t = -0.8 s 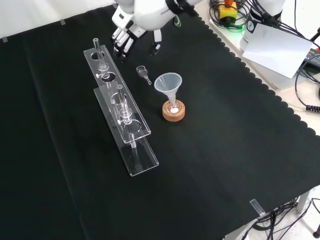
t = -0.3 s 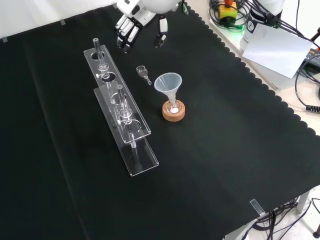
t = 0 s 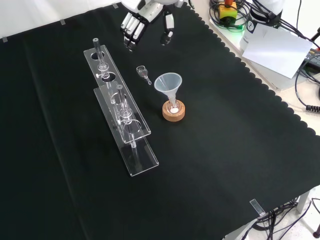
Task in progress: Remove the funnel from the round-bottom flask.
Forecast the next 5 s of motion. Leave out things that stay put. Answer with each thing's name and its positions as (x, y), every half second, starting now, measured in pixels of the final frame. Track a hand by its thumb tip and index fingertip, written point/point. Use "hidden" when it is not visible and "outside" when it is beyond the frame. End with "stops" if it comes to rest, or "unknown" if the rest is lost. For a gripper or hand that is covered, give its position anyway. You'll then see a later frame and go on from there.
translucent plastic funnel: (169, 86) (169, 86) (169, 86) (168, 87) (167, 87) (167, 87) (167, 87) (167, 87) (167, 87) (170, 83) (173, 79)
white five-fingered robot hand: (163, 44)/(131, 50) (179, 49)/(146, 58) (190, 56)/(155, 69) (190, 64)/(155, 78) (190, 72)/(155, 88) (190, 79)/(155, 96) (189, 79)/(155, 96) (188, 80)/(153, 97) (186, 82)/(152, 100) (188, 80)/(156, 96) (190, 78)/(162, 91)

